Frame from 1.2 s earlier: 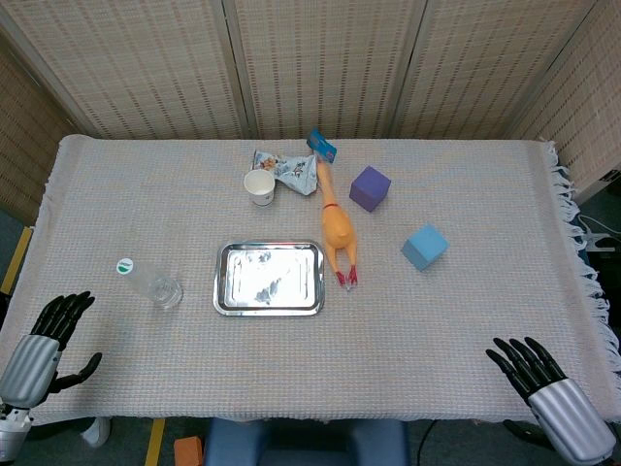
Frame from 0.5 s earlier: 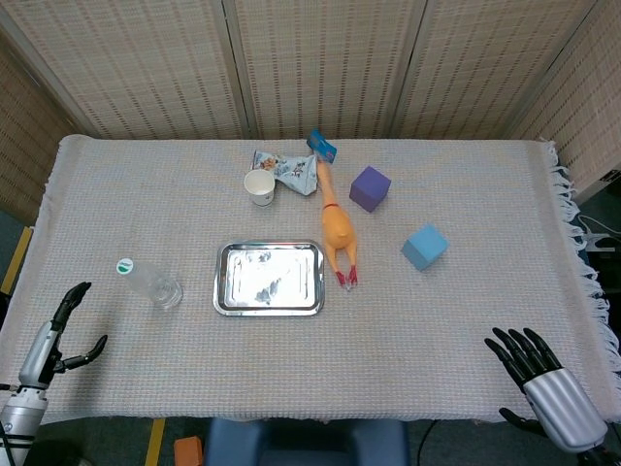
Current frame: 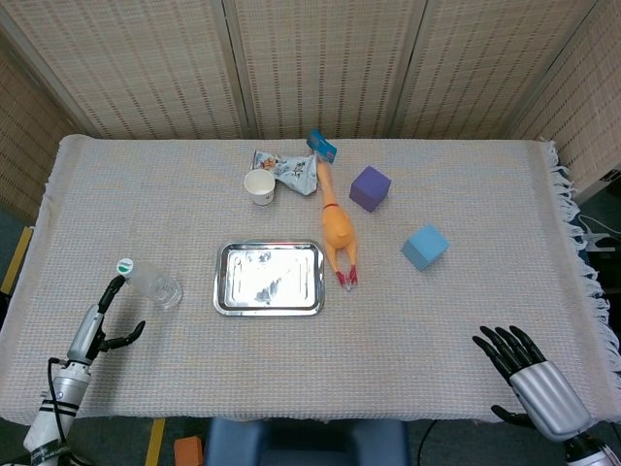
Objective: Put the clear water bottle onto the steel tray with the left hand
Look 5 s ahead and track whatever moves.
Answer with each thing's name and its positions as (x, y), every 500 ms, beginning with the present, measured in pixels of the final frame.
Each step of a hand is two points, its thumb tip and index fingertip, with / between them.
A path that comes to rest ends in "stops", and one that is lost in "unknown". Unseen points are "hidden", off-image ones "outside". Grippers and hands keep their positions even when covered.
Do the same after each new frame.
clear water bottle: (152, 284) (158, 283) (161, 278) (159, 278) (153, 278) (105, 247) (146, 272) (132, 265) (130, 252) (152, 266) (165, 269)
left robot hand: (144, 321)/(124, 277) (163, 309)/(138, 270) (173, 296)/(154, 254) (173, 290)/(162, 253) (166, 286)/(162, 260) (120, 254)/(113, 229) (159, 282)/(160, 256) (147, 276)/(145, 250) (148, 264)/(147, 234) (168, 278)/(170, 250) (179, 281)/(182, 254)

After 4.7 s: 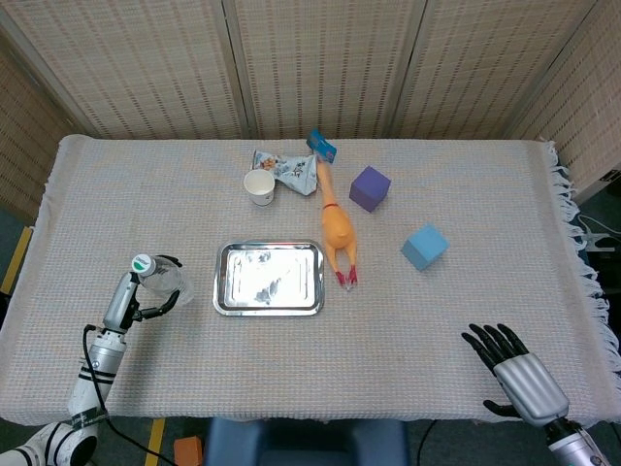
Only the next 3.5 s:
clear water bottle: (165, 279) (165, 263) (211, 276) (242, 279) (249, 275) (245, 272) stops
left robot hand: (179, 290)/(181, 265) (180, 275)/(182, 247) (222, 287)/(227, 259) (252, 289)/(256, 261) (260, 286)/(258, 249) (253, 285)/(247, 240) (238, 290)/(231, 242) (223, 297)/(219, 248)

